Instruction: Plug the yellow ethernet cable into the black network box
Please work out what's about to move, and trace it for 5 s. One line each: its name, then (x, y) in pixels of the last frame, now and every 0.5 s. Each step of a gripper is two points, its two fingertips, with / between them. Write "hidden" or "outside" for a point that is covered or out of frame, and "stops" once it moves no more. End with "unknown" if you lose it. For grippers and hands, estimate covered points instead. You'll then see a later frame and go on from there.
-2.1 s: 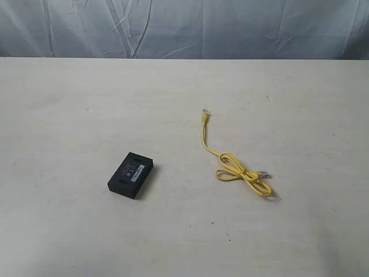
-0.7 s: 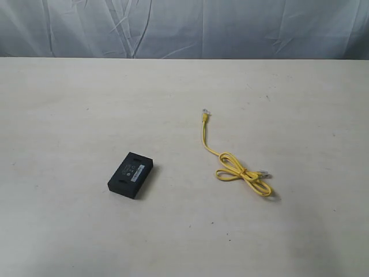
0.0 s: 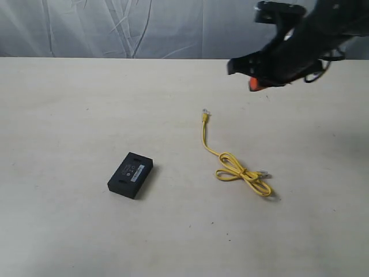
yellow ethernet cable: (235, 166) (235, 166) (235, 166) (235, 166) (243, 162) (264, 166) (274, 181) (266, 182) (267, 182) (276, 184) (284, 186)
robot's left gripper: outside outside outside outside outside outside outside outside (76, 160)/(77, 160) (124, 185)/(125, 185) (138, 190)/(138, 190)
robot's right gripper: (245, 89)/(245, 89) (206, 111)/(206, 111) (193, 119)/(193, 119) (198, 121)/(202, 121) (202, 130)/(204, 130) (208, 133)/(209, 133) (206, 154)/(207, 154) (201, 153)/(202, 153) (200, 153)/(202, 152) (201, 153)/(202, 152) (210, 152)/(212, 151)

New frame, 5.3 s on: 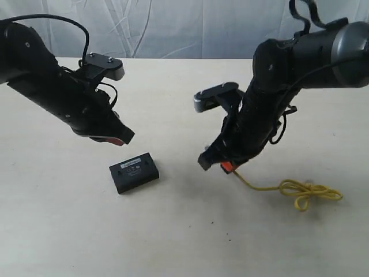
yellow ethernet cable: (289, 187) (243, 213) (234, 211) (242, 197) (244, 194) (242, 191) (240, 189) (241, 189) (240, 188) (242, 188) (239, 189)
robot's left gripper: (137, 141)/(137, 141) (133, 165)/(133, 165) (135, 165)/(136, 165) (137, 171)/(137, 171) (138, 170)/(138, 170) (138, 170)/(138, 170) (138, 170)/(138, 170) (137, 166)/(137, 166) (140, 167)/(140, 167) stops
robot's right gripper: (223, 169)/(224, 168) (169, 215)/(171, 213) (159, 207)/(160, 206) (170, 195)/(171, 193) (177, 199)/(177, 198) (172, 195)/(173, 194) (172, 194)/(173, 193) (176, 195)/(177, 194) (173, 193)/(174, 192) (175, 198)/(176, 196) (172, 196)/(173, 195)

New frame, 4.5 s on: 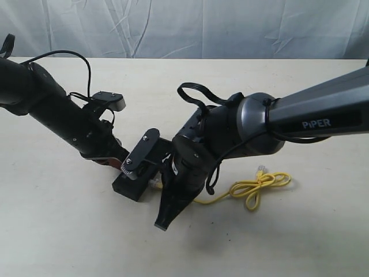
yellow ethernet cable: (242, 188) (239, 189) (236, 189) stops
robot's left gripper: (140, 168)/(140, 168) (140, 168)/(140, 168) (139, 167)/(139, 167) (78, 103)/(78, 103) outside outside outside outside outside outside outside
robot's right gripper: (175, 198)/(176, 196) (172, 196)/(173, 195) (163, 197)/(167, 191) (217, 148)/(218, 148) (356, 108)/(356, 108) outside outside outside outside stops

